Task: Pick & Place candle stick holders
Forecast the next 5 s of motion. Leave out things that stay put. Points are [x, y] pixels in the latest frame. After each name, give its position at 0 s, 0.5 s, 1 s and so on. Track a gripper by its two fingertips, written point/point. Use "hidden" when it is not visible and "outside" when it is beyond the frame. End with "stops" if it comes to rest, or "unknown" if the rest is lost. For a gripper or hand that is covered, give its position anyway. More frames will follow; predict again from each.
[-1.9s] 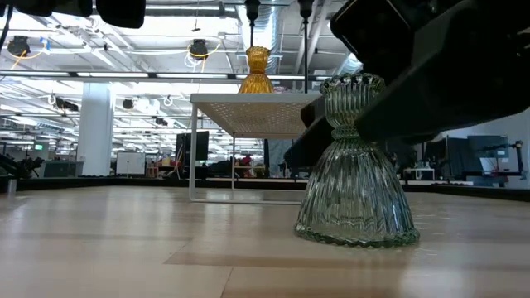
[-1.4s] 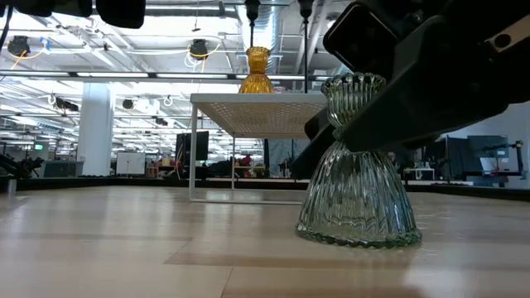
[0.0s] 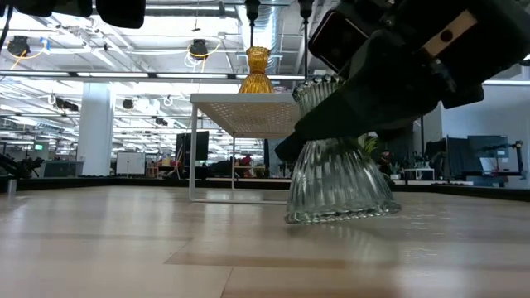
clear green ribbed glass candlestick holder: [335, 150] [333, 145] [336, 47] [320, 50] [305, 52] [308, 66] [306, 71] [304, 70] [307, 70] [309, 72] [307, 76]
robot's right gripper: [305, 133]/[287, 153] [299, 119]/[285, 136] [312, 16]/[297, 36] outside [283, 34]/[283, 42] [286, 53]/[286, 61] [288, 59]/[288, 67] [289, 56]/[289, 66] [306, 32]/[305, 43] [296, 63]/[295, 72] [295, 67]/[296, 76]

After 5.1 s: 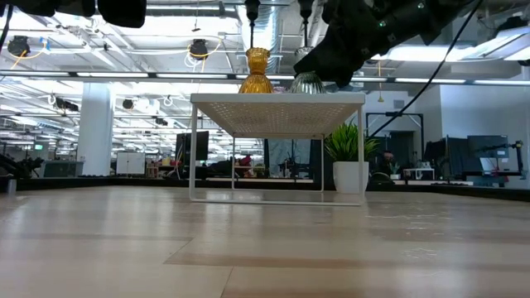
robot's left gripper: outside outside outside outside outside outside outside outside outside outside [149, 2]/[149, 2]
robot's right gripper: [296, 67]/[296, 76] [296, 71]/[297, 79] [308, 66]/[307, 80] [367, 27]/[358, 52] [380, 18]/[375, 27] outside outside outside [453, 22]/[453, 22] [450, 39]/[450, 39] [447, 53]/[447, 53]

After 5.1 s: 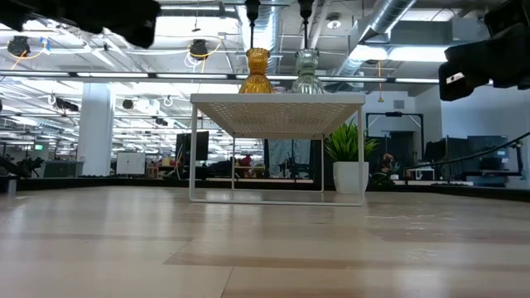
robot's left gripper: [168, 17]/[168, 17] [182, 20]/[182, 19] outside [113, 9]/[113, 8] [108, 42]/[107, 42] [104, 59]/[104, 59] stops

